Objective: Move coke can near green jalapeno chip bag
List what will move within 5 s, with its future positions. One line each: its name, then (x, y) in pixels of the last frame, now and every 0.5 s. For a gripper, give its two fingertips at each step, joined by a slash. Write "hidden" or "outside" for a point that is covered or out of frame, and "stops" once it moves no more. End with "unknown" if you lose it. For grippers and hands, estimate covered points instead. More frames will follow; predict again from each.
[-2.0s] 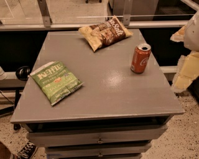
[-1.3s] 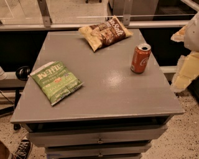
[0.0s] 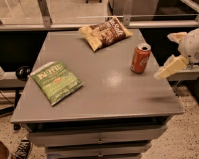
red coke can: (141, 58) (141, 58) (141, 58) (141, 58) (141, 58) (140, 56) (139, 52) (136, 54) (128, 60) (106, 65) (91, 70)
robot gripper: (156, 76)/(169, 36) (149, 73)/(165, 39) (143, 71)/(160, 42) (137, 70)/(151, 46) (134, 65)/(142, 52) (134, 60)/(141, 50) (132, 56)/(140, 45) (130, 58)/(137, 47) (123, 63)/(130, 53) (101, 69)/(107, 58) (87, 75)/(92, 61)

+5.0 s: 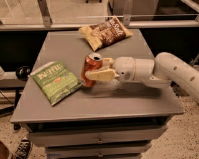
red coke can: (91, 70) (88, 72) (90, 72) (92, 72) (92, 75) (91, 76) (91, 75) (93, 75) (96, 78) (101, 77) (113, 78)
robot gripper: (87, 75)/(92, 61) (84, 77)/(89, 63) (86, 78)/(91, 63) (88, 79)/(93, 64) (89, 82)/(92, 66) (89, 84)/(91, 66) (90, 83)/(90, 65) (94, 87)/(90, 62) (104, 98)/(90, 57) (109, 95)/(95, 54) (118, 91)/(103, 50)

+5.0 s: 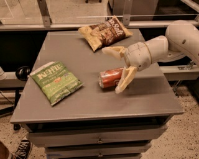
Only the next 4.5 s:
red coke can: (113, 78) (114, 79) (114, 79) (114, 78) (112, 78) (106, 78) (99, 79) stops
robot gripper: (118, 91)/(103, 50) (119, 95)/(107, 54) (121, 98)/(110, 57) (121, 99)/(111, 58) (118, 99)/(109, 59) (111, 99)/(103, 59) (104, 99)/(96, 59) (106, 98)/(98, 58) (110, 97)/(103, 56) (119, 91)/(113, 51)

